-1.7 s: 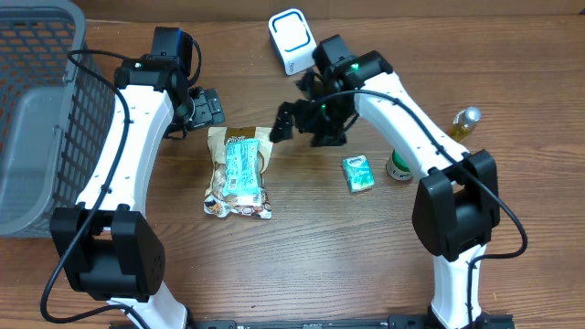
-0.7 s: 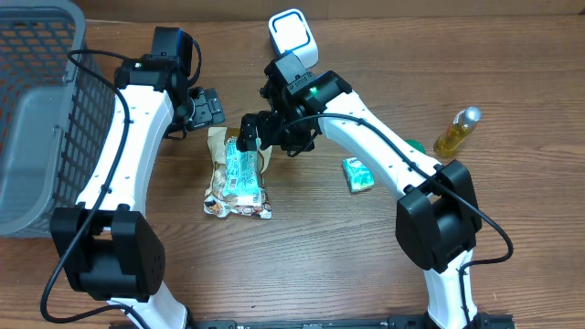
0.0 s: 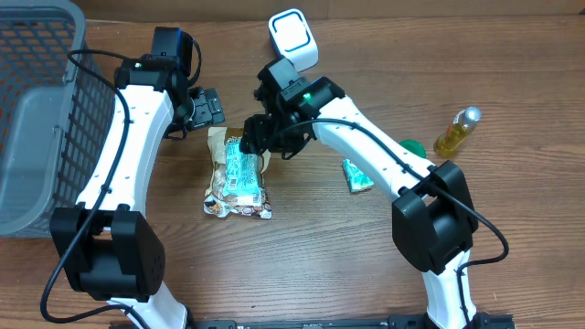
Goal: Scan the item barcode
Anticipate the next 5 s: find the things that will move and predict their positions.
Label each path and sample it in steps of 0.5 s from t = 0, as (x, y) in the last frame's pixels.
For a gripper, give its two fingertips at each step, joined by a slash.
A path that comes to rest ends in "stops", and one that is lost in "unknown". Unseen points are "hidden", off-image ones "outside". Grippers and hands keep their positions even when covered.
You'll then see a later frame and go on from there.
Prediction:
robot's right gripper: (243, 149)/(267, 150) (237, 151)/(259, 152) (241, 158)/(260, 159) (246, 159)/(255, 159) (251, 158)/(253, 158) (252, 159)/(252, 159) (254, 157)/(254, 157) (256, 152)/(256, 152) (279, 153)/(279, 153) (285, 152)/(303, 157) (248, 156)/(269, 156)

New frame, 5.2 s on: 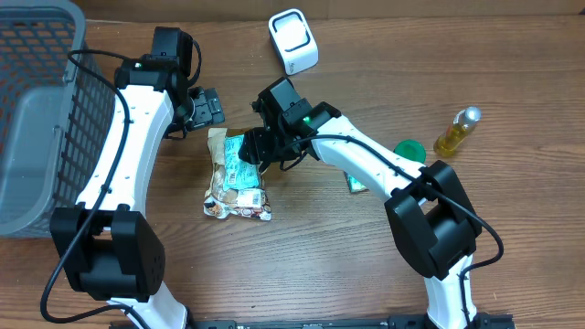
teal wipes packet: (241, 162) (241, 162) (241, 162) (239, 162) (245, 158) (246, 158) (248, 154) (277, 150) (280, 168) (274, 179) (280, 175)
brown snack pouch: (239, 175) (239, 175) (239, 175) (239, 175) (242, 173) (242, 173) (243, 172) (244, 172) (233, 172) (225, 173) (224, 173)
robot's right gripper: (244, 155)/(265, 154) (244, 152)/(264, 151) (241, 158)/(256, 157) (249, 157)/(249, 157) (282, 138)/(282, 138) (249, 147)/(273, 147) (251, 154)/(251, 154) (293, 135)/(293, 135) (289, 176)/(289, 176) (288, 170)/(291, 171) (302, 161)/(316, 165)

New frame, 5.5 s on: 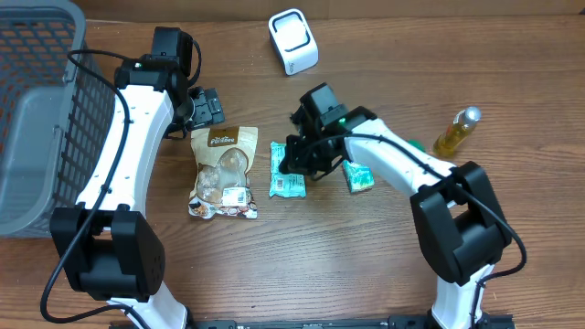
robot's right gripper: (282, 171)/(282, 171) (280, 182)/(280, 182) (269, 169)/(269, 169) (280, 159)/(280, 159) (276, 152)/(277, 152) (275, 192)/(275, 192) (275, 189)/(280, 189) (272, 128)/(289, 129) (282, 147)/(303, 148) (300, 169)/(326, 174) (297, 168)/(324, 176)

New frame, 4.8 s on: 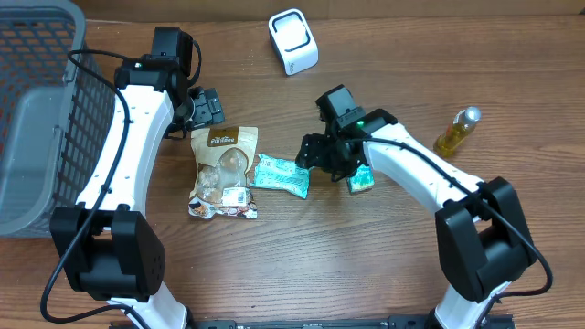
teal wipes packet: (281, 176) (281, 176) (281, 176) (281, 176) (291, 174) (301, 171) (312, 167) (315, 167) (318, 147) (320, 113) (323, 79)
robot's right gripper: (299, 163)/(326, 170) (297, 173)/(322, 181) (294, 172)/(310, 179) (294, 174)/(306, 180) (294, 179)/(294, 179) (310, 165)/(310, 165) (330, 166)/(330, 166) (334, 164)/(334, 164) (333, 165)/(333, 165) (342, 163)/(342, 163) (341, 74)/(341, 74)

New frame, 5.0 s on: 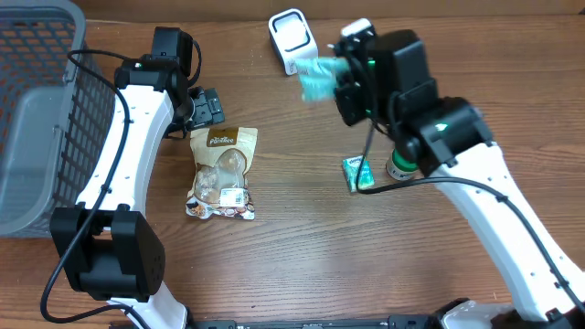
teal wipes packet: (323, 79) hidden (308, 16) (314, 5) (308, 22) (301, 35) (295, 40) hidden hidden (307, 187) (307, 187)
robot's right gripper: (341, 74)/(341, 74) (320, 29)/(320, 29) (305, 21)/(305, 21) (313, 4)/(313, 4) (307, 22)/(307, 22) (300, 42)/(300, 42) (301, 46)/(301, 46) (309, 90)/(309, 90) (312, 161)/(312, 161) (299, 162)/(336, 156) (273, 143)/(314, 143)

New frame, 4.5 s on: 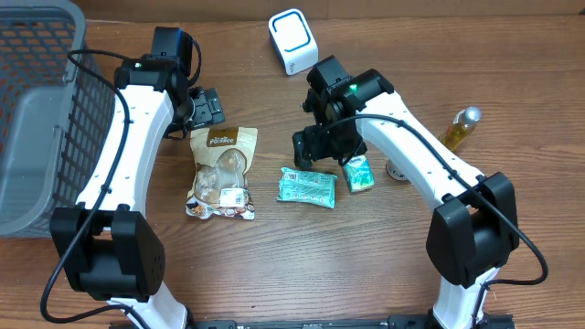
robot's right gripper: (299, 162)/(336, 156) (273, 143)/(314, 143) stops

